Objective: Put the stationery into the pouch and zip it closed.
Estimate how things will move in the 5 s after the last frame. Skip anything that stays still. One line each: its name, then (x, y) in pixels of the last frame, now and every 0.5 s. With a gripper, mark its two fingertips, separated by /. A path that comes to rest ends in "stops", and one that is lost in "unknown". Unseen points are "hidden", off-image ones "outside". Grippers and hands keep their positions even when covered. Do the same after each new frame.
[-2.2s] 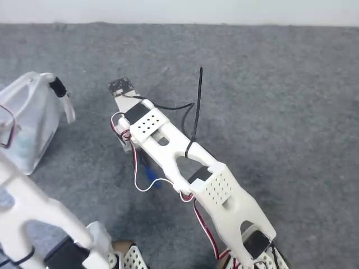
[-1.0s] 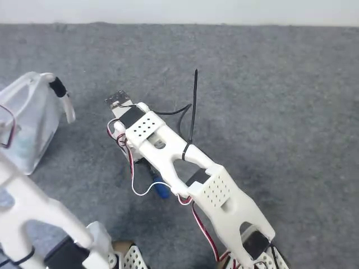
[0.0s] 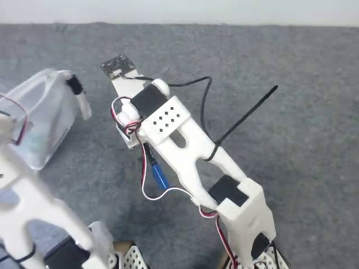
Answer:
blue marker pen: (148, 152) (158, 141) (168, 143) (175, 142) (173, 129) (155, 97) (134, 62) (113, 53) (109, 65) (106, 85) (106, 99)
white mesh zipper pouch: (39, 117) (68, 106) (85, 107) (99, 111) (107, 114) stops
left gripper: (6, 120)/(10, 124) (38, 112)/(43, 117) (53, 110)/(57, 114) (65, 112)/(69, 116) (72, 113)/(76, 118) stops
right gripper: (141, 145)/(148, 141) (149, 131)/(156, 127) (159, 129)/(165, 125) (165, 129)/(173, 124) (162, 117)/(172, 111) (144, 85)/(156, 80) (125, 49)/(137, 47) (105, 41)/(118, 38) (102, 56)/(113, 52) (100, 79)/(110, 75) (100, 96)/(113, 90)

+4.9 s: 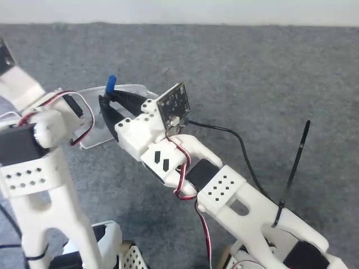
right gripper: (100, 96)/(112, 91) (99, 97)/(114, 86) (113, 105)/(128, 93) (128, 120)/(143, 106) (148, 136)/(162, 124) (142, 133)/(156, 119) (151, 122)/(165, 109) (150, 113)/(164, 101) (149, 107)/(165, 93) (149, 104)/(167, 90) (153, 103)/(166, 92)

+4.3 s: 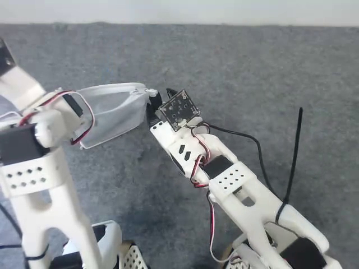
blue marker pen: hidden hidden hidden hidden (105, 128) (122, 129) hidden hidden hidden (218, 122) (222, 114)
white mesh zipper pouch: (107, 113) (107, 113) (107, 114) (108, 114) (108, 117) (126, 122) (157, 128) (181, 135) (194, 136) (200, 129) (208, 124)
left gripper: (72, 113)/(76, 118) (72, 113)/(76, 118) (72, 113)/(76, 118) (72, 113)/(76, 118) (76, 111)/(81, 115) (97, 107)/(103, 110) (139, 104)/(157, 111) (167, 104)/(194, 117) (159, 103)/(186, 119) (148, 117)/(174, 136) (157, 124)/(183, 144)
right gripper: (148, 104)/(167, 89) (151, 103)/(166, 91) (154, 103)/(165, 93) (159, 106)/(167, 96) (157, 140)/(162, 131) (162, 169)/(167, 159) (167, 186)/(173, 175) (169, 190)/(175, 178) (174, 182)/(183, 170) (190, 166)/(201, 155) (199, 154)/(213, 144)

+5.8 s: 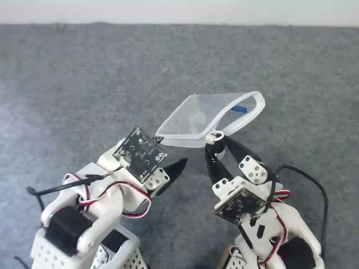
blue marker pen: (224, 106) (221, 112) (220, 117) (221, 121) (220, 122) hidden hidden hidden hidden (220, 114) (220, 116)
white mesh zipper pouch: (210, 120) (208, 124) (206, 129) (206, 131) (207, 131) (207, 128) (208, 126) stops
left gripper: (164, 137)/(188, 158) (173, 141)/(196, 163) (183, 141)/(204, 165) (187, 141)/(206, 162) (194, 139)/(208, 157) (197, 139)/(207, 152) (201, 139)/(207, 146) stops
right gripper: (206, 146)/(223, 136) (194, 152)/(209, 141) (195, 160)/(209, 148) (196, 168)/(210, 156) (200, 167)/(213, 155) (213, 152)/(226, 141) (226, 137)/(240, 128) (235, 127)/(249, 118) (242, 121)/(257, 111) (256, 114)/(270, 105) (269, 113)/(281, 106)

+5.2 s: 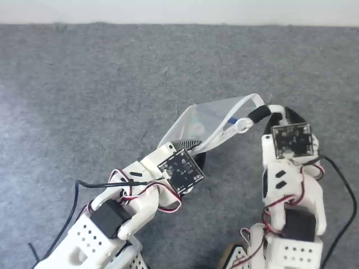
white mesh zipper pouch: (209, 124) (210, 124) (210, 122) (208, 116) stops
left gripper: (202, 141)/(205, 146) (204, 136)/(215, 147) (204, 132)/(219, 145) (196, 128)/(204, 134) (192, 127)/(200, 132) stops
right gripper: (275, 113)/(286, 107) (265, 115)/(273, 110) (256, 118)/(263, 113) (248, 131)/(262, 123) (223, 152)/(258, 129) (211, 151)/(243, 129) (218, 142)/(241, 126) (225, 133)/(238, 124) (233, 124)/(240, 120) (232, 126)/(244, 121) (216, 137)/(238, 124)

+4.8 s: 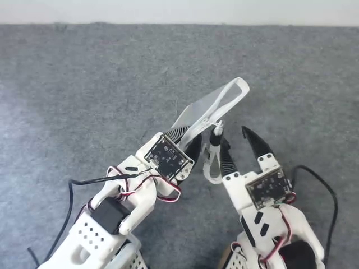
right gripper: (222, 138)/(243, 126) (208, 136)/(231, 122) (210, 130)/(228, 118) (215, 125)/(227, 118) (225, 119)/(233, 115) (241, 108)/(248, 106) (247, 112)/(259, 108) (243, 127)/(265, 119) (220, 139)/(241, 127) (209, 131)/(229, 121) (215, 122)/(226, 115)

